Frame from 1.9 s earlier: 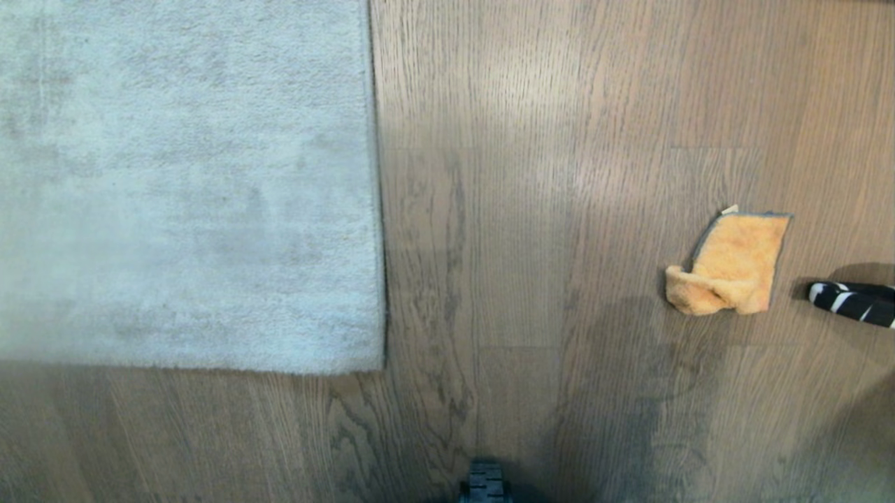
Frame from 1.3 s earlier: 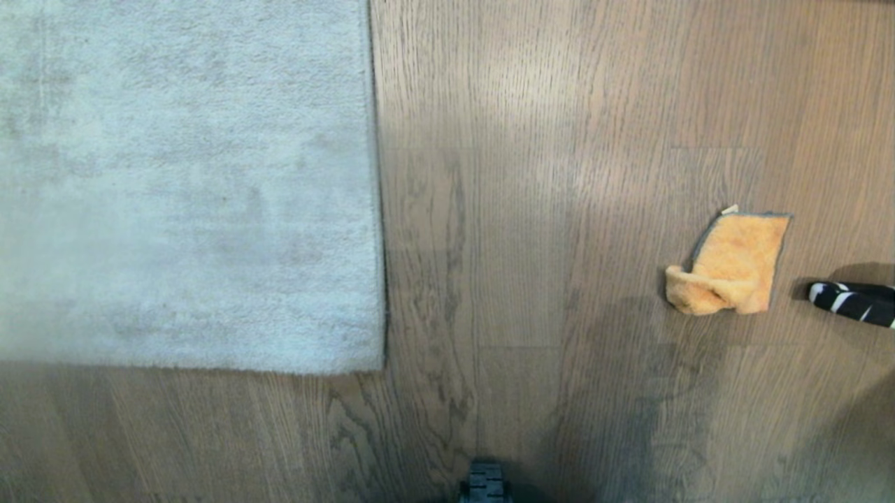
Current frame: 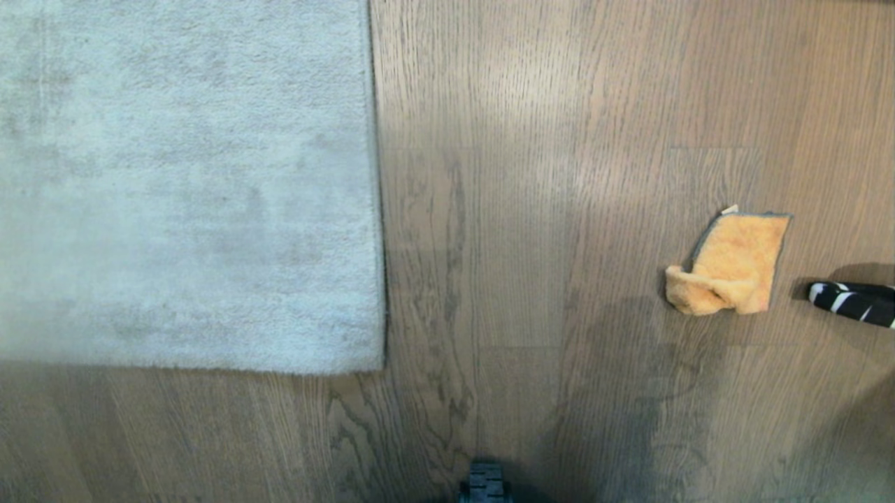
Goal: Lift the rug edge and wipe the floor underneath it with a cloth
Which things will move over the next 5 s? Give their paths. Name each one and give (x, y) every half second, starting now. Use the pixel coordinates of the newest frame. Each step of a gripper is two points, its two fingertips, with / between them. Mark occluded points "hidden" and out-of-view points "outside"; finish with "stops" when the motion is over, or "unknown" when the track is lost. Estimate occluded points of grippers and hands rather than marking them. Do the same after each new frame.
robot's left gripper: outside outside outside outside outside (75, 463)/(77, 465) (210, 459)/(211, 460) (302, 479)/(303, 481) (341, 434)/(342, 435) (382, 418)/(383, 419) (385, 423)/(397, 430)

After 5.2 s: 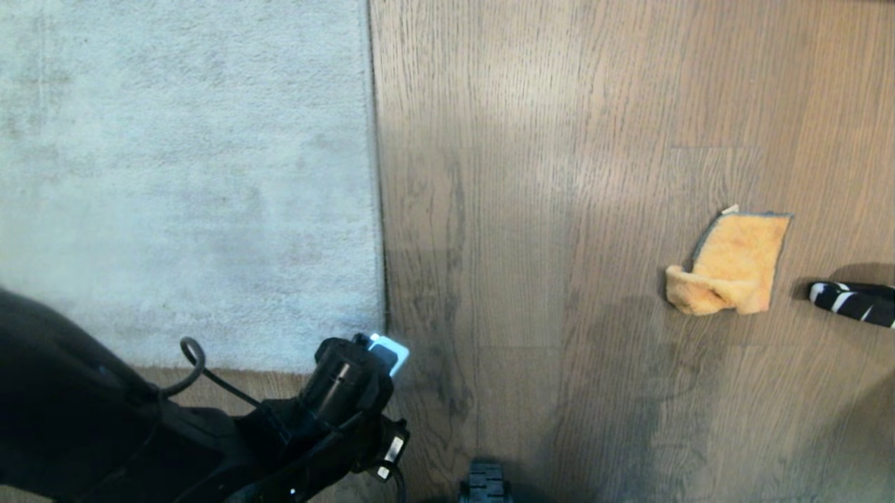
robot's left gripper: (377, 411)/(405, 428) (349, 383)/(392, 419) (340, 349)/(380, 396) (347, 333)/(386, 383) (355, 325)/(393, 380) (353, 327)/(388, 385) (344, 326)/(377, 384) (348, 327)/(381, 379) (344, 331)/(377, 378) (346, 329)/(383, 370) (352, 327)/(389, 366)

